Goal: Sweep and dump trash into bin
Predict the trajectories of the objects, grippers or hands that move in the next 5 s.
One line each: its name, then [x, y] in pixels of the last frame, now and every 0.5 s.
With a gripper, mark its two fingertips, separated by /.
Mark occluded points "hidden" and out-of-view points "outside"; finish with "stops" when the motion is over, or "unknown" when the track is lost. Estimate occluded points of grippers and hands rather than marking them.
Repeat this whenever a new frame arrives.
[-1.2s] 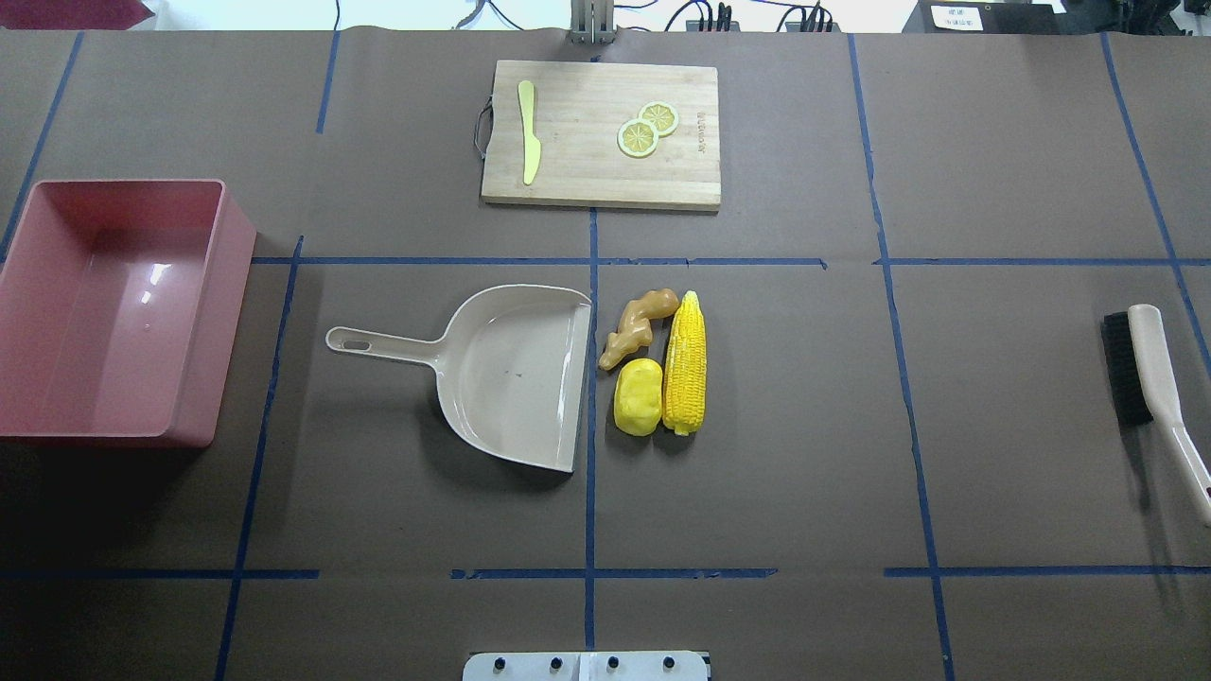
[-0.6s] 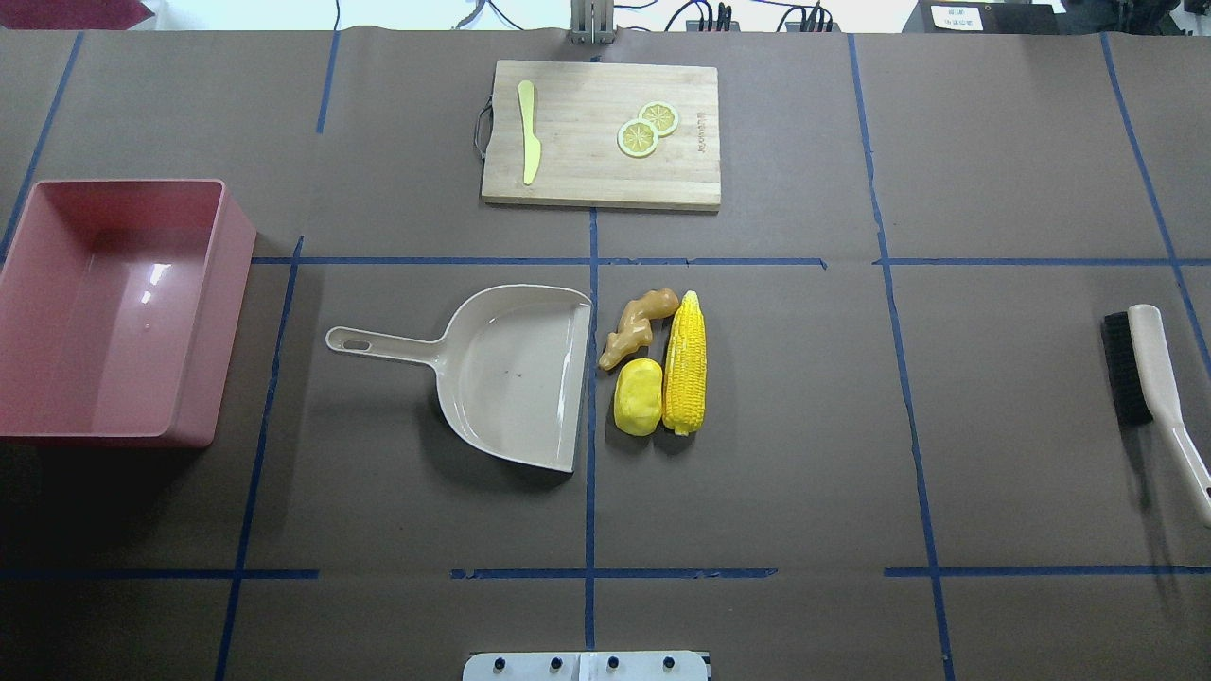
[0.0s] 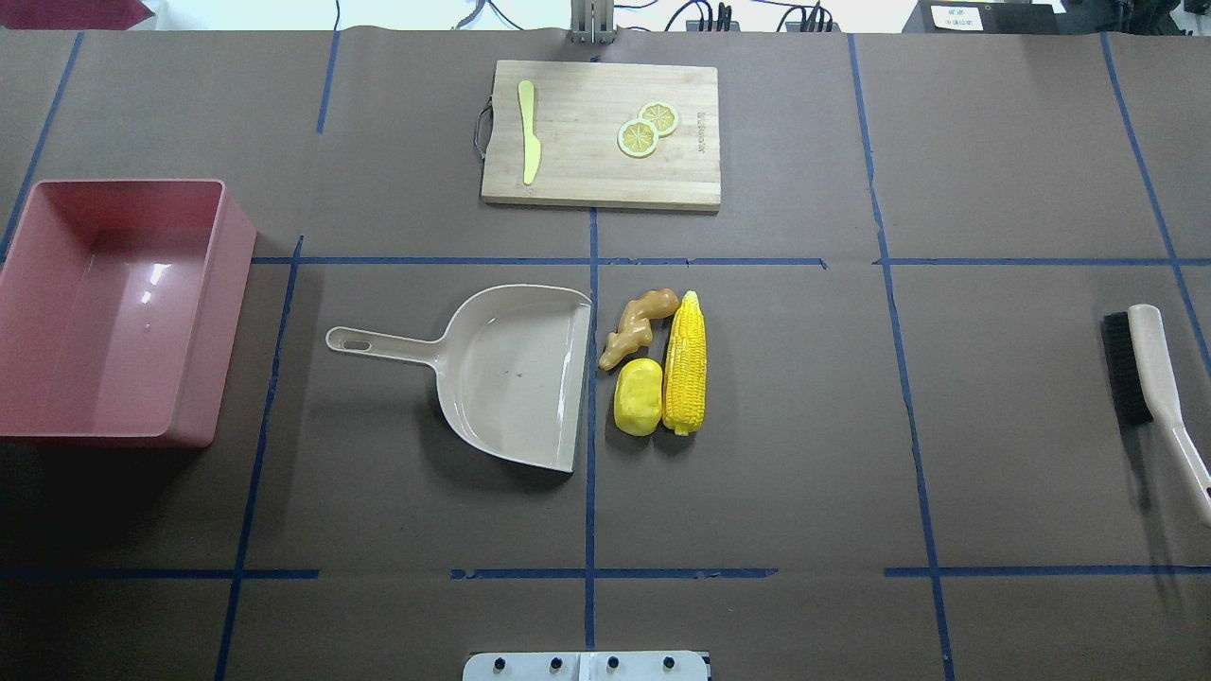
robot's left gripper: outside outside outside outside outside outside outside/[2, 219] [129, 199]/[183, 238] [182, 188]/[234, 237] [193, 197]/[245, 247] [194, 202]/[243, 254]
robot's right gripper: outside outside outside outside outside outside outside outside outside [1188, 400]/outside [1165, 442]/outside

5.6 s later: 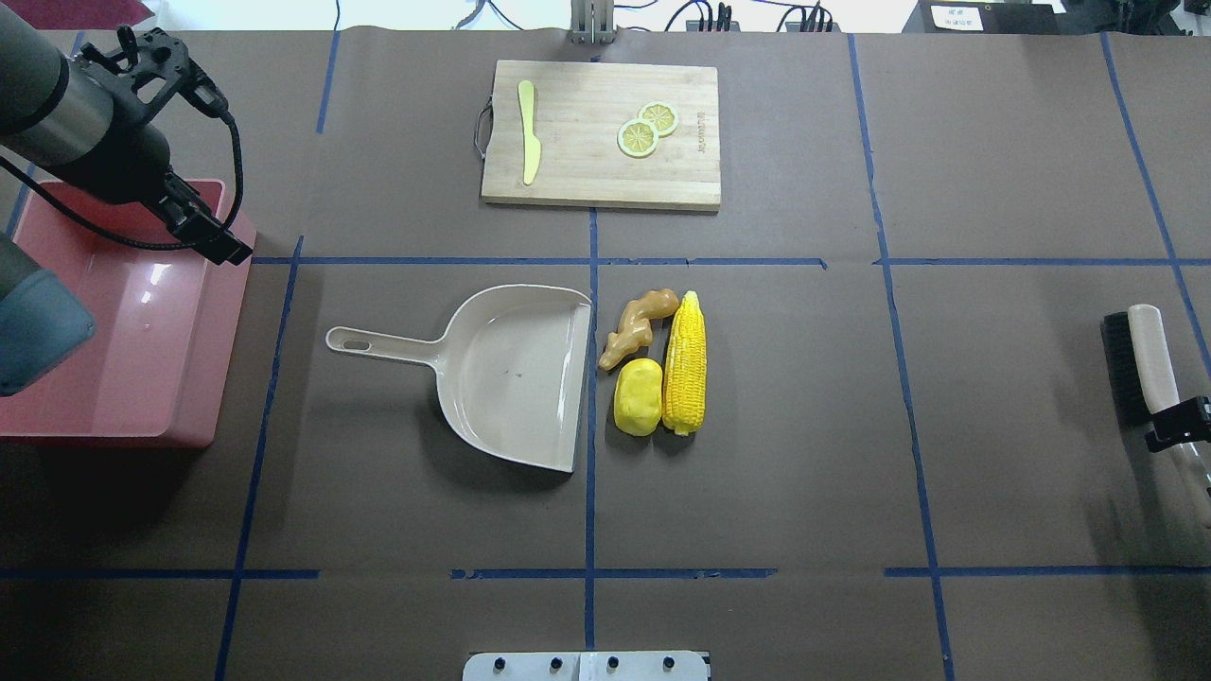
beige brush with black bristles: [1154, 392] [1154, 390] [1153, 388] [1148, 381] [1132, 365] [1110, 353] [1102, 349] stops
robot's left gripper: [196, 204]/[244, 257] [196, 206]/[244, 259] [199, 206]/[246, 259] [217, 219]/[261, 274] [274, 251]/[293, 322] [351, 293]/[353, 368] [349, 270]/[347, 344] [378, 295]/[374, 366] [381, 293]/[377, 363] [388, 318]/[382, 387] [390, 329]/[386, 385]
robot's right gripper: [1149, 455]/outside [1143, 462]/[1209, 469] [1153, 470]/[1188, 473] [1148, 461]/[1168, 462] [1125, 444]/[1145, 445] [1102, 433]/[1123, 434] stops

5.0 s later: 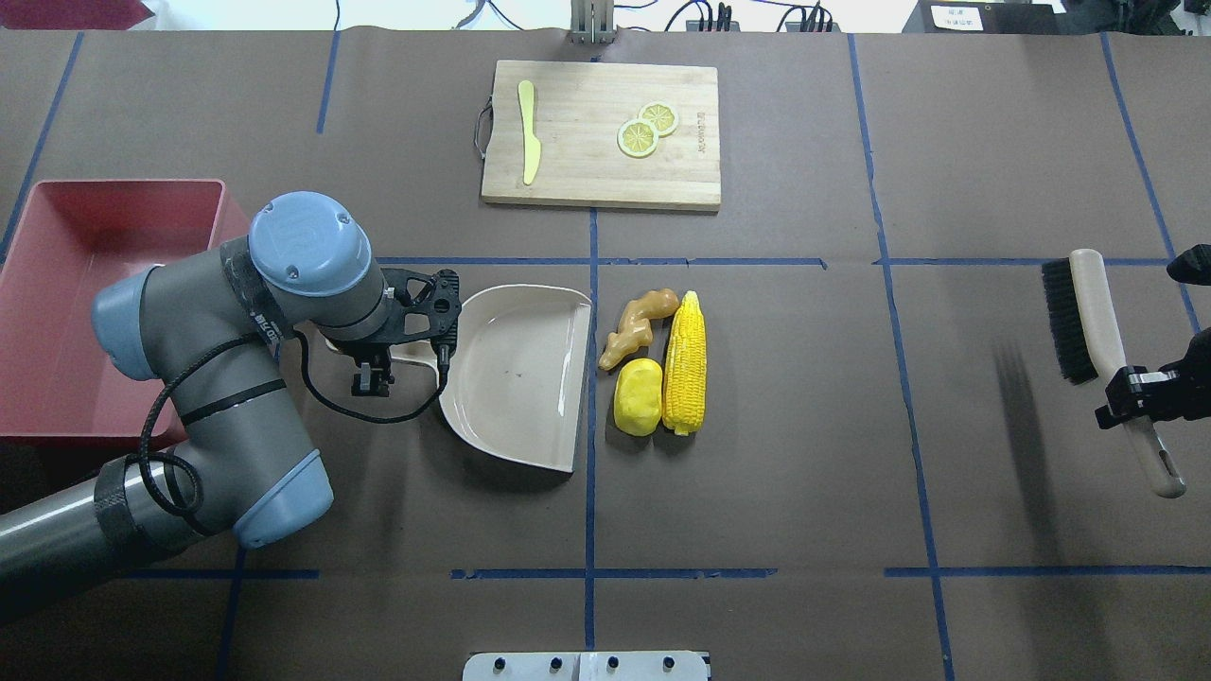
beige brush with black bristles: [1101, 348] [1098, 350] [1073, 350] [1006, 356] [918, 362] [859, 373] [802, 393] [744, 402] [691, 392] [647, 385] [605, 382]
tan ginger root: [638, 325] [638, 325] [638, 325] [638, 325] [638, 325] [638, 325] [638, 325] [637, 325] [620, 326] [589, 329] [550, 334]
lumpy yellow potato: [638, 397] [638, 397] [638, 397] [638, 397] [638, 397] [638, 397] [638, 397] [638, 397] [623, 396] [580, 396] [537, 400]
robot's left gripper: [390, 329]/[385, 385] [383, 346]/[381, 371] [383, 342]/[382, 367] [385, 339]/[384, 365] [383, 339]/[382, 364] [386, 335]/[384, 360] [388, 338]/[387, 364] stops
robot's right gripper: [1099, 430]/[1120, 432] [1097, 432]/[1118, 434] [1083, 427]/[1103, 429] [985, 435]/[1006, 439] [903, 433]/[924, 436] [838, 452]/[860, 454] [787, 479]/[810, 479] [751, 484]/[772, 483] [695, 472]/[716, 471] [650, 459]/[671, 458] [623, 459]/[644, 457]

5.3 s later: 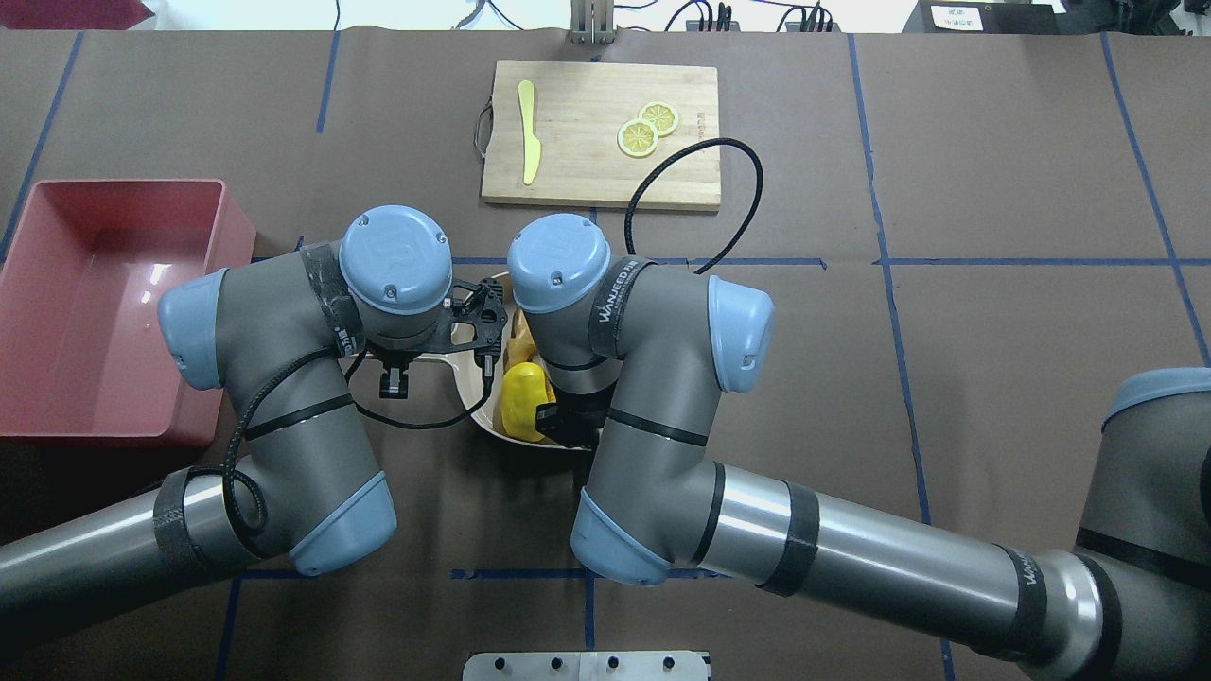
beige dustpan: [513, 358] [513, 358] [514, 359] [517, 362] [528, 371] [531, 373] [534, 375] [534, 375] [537, 375] [535, 345] [514, 276]
beige brush with black bristles: [583, 382] [571, 380] [558, 378] [551, 374] [562, 363] [591, 360] [602, 356] [618, 343] [671, 317] [719, 271] [812, 225]
yellow corn cob: hidden hidden hidden hidden hidden [569, 370] [574, 373] [578, 373] [584, 371] [576, 342] [554, 272]
tan ginger root: [526, 337] [512, 341] [497, 346] [493, 349] [521, 344] [527, 341] [528, 345] [526, 348] [530, 352] [521, 325] [497, 261]
lumpy yellow potato: [524, 401] [517, 399] [511, 397] [509, 397] [525, 403] [529, 406] [534, 409] [534, 410] [541, 409] [535, 381] [514, 312]
robot's left gripper: [398, 343]/[396, 368] [400, 342]/[398, 368] [400, 347]/[398, 373] [405, 350]/[402, 375] [422, 356]/[420, 381] [422, 356]/[420, 381] [426, 369]/[425, 393] [426, 376]/[426, 400] [433, 379]/[433, 403] [427, 359]/[427, 383] [398, 306]/[400, 330]
robot's right gripper: [602, 459]/[623, 457] [573, 453]/[594, 450] [561, 449]/[582, 447] [565, 447]/[586, 445] [571, 434]/[593, 432] [594, 437]/[616, 435] [603, 434]/[625, 432] [613, 419]/[635, 417] [662, 395]/[685, 394] [709, 356]/[732, 355] [796, 315]/[820, 316]

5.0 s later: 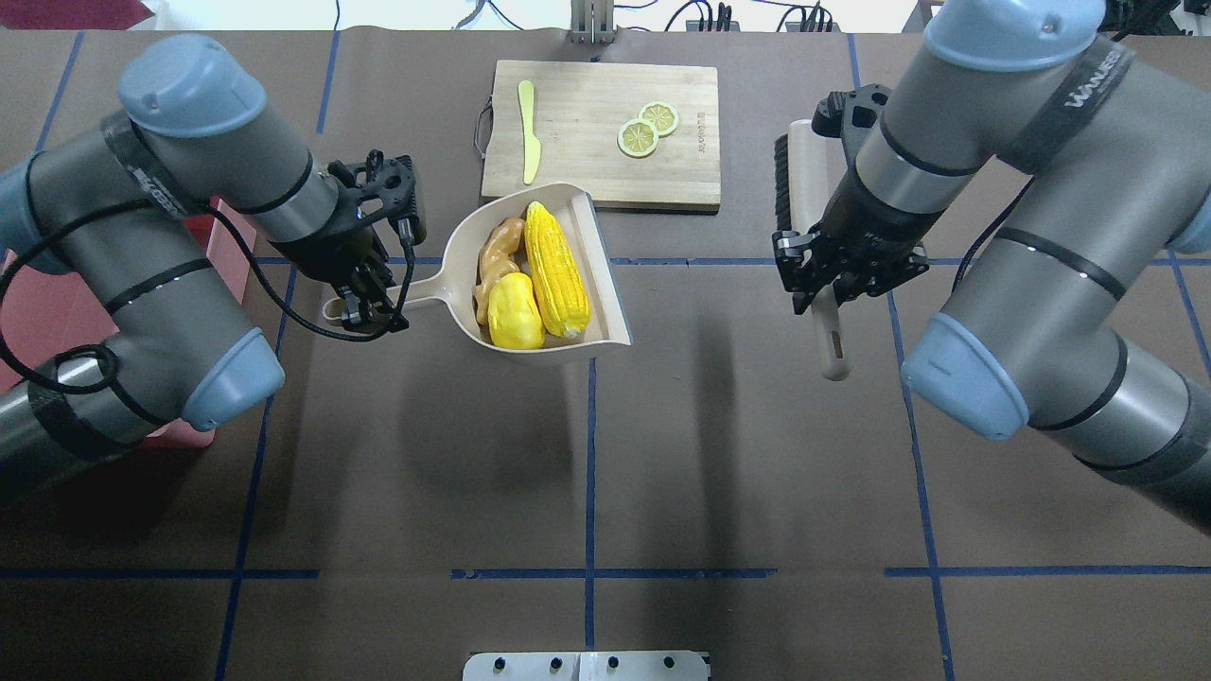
beige dustpan: [515, 276] [451, 232] [249, 152] [147, 164] [45, 176] [0, 189] [0, 228] [0, 236] stops
beige brush with black bristles: [812, 225] [875, 196] [1012, 170] [1069, 204] [1125, 237] [1162, 267] [1168, 297] [1172, 329] [1150, 354] [1143, 361] [1130, 369]
yellow corn cob: [554, 272] [493, 226] [298, 135] [176, 150] [54, 165] [0, 182] [1, 216] [14, 226] [179, 211] [194, 214] [197, 216]
tan ginger root: [498, 261] [434, 218] [235, 138] hidden hidden hidden hidden hidden [49, 229] [128, 248] [167, 253]
lumpy yellow potato: [515, 312] [450, 268] [259, 187] hidden hidden hidden hidden hidden [117, 261] [159, 325] [174, 354]
robot's left gripper: [399, 307]/[401, 330] [294, 267]/[299, 291] [95, 228]/[105, 252] outside outside outside outside outside outside outside outside
robot's right gripper: [795, 315]/[819, 316] [908, 277]/[933, 277] [1010, 267]/[1035, 267] [1091, 285]/[1116, 284] [1147, 331]/[1172, 331] [1171, 363]/[1197, 364] [1176, 385]/[1202, 387] [1180, 414]/[1205, 417] [1161, 440]/[1184, 442] [1154, 447]/[1177, 449] [1144, 453]/[1167, 456]

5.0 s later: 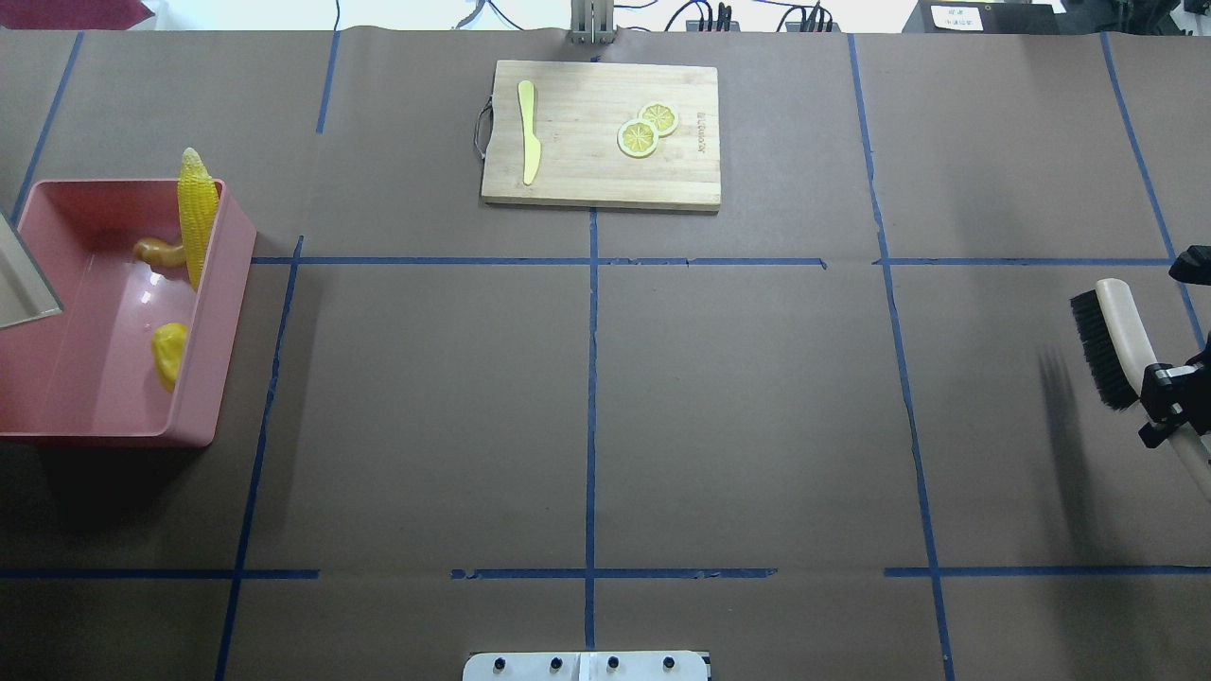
beige dustpan: [0, 246] [0, 241] [1, 235] [20, 215] [42, 199] [71, 202] [118, 208] [239, 268] [377, 328] [434, 342] [471, 350]
beige brush with black bristles: [1130, 369] [1117, 368] [1104, 368] [1094, 376] [1087, 384] [1080, 385] stops
robot's left gripper: outside outside outside outside outside outside outside [105, 290]/[108, 323] [249, 326]/[248, 355] [340, 328]/[338, 355] [364, 340]/[361, 365]
robot's right gripper: [1144, 453]/[1167, 456] [1129, 453]/[1150, 453] [1108, 443]/[1130, 444] [1096, 452]/[1118, 454] [1090, 462]/[1112, 463] [1070, 459]/[1128, 461] [1070, 405]/[1147, 409] [1088, 311]/[1165, 319] [1112, 257]/[1188, 267] [1112, 248]/[1189, 257] [1113, 247]/[1189, 256]

